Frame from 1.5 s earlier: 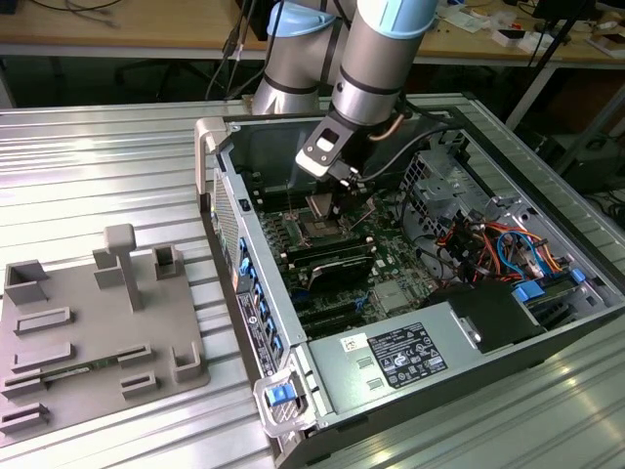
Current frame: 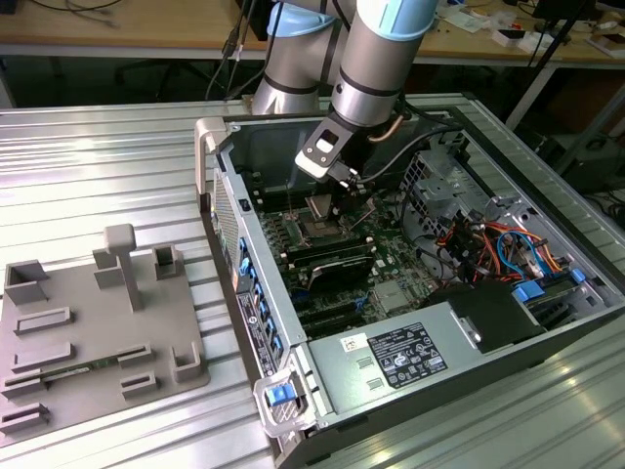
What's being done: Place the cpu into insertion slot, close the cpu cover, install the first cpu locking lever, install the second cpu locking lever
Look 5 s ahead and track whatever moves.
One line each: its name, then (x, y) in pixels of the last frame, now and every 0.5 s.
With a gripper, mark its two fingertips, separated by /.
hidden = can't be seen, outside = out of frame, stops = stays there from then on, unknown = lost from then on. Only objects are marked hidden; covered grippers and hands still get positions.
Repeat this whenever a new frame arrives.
square silver CPU chip: (320, 206) (320, 208) (320, 211) (319, 212) (319, 212) (319, 214) (319, 216) (319, 219) stops
gripper: (335, 214)/(323, 194) (334, 215)/(323, 194) (334, 217)/(322, 196) (334, 220)/(322, 199) (334, 220)/(322, 199) (334, 220)/(322, 200) (333, 223)/(321, 203) (333, 227)/(321, 207) stops

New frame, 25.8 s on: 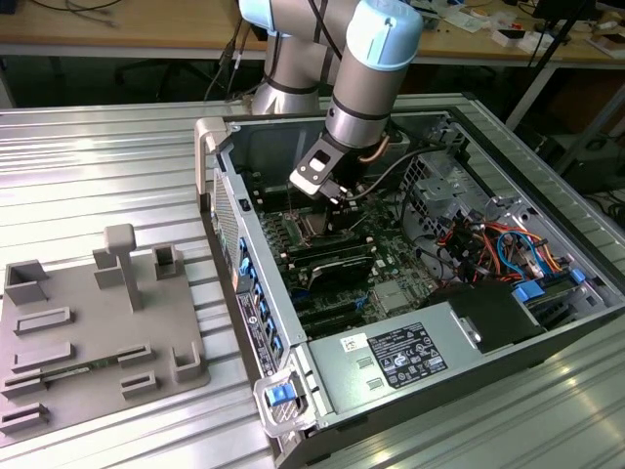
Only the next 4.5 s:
gripper: (332, 229)/(321, 209) (332, 229)/(322, 209) (332, 229)/(322, 209) (333, 231)/(321, 207) (333, 231)/(321, 207) (333, 230)/(321, 207) (335, 226)/(322, 203) (336, 222)/(324, 199) (332, 212)/(328, 206) (330, 209)/(330, 209)

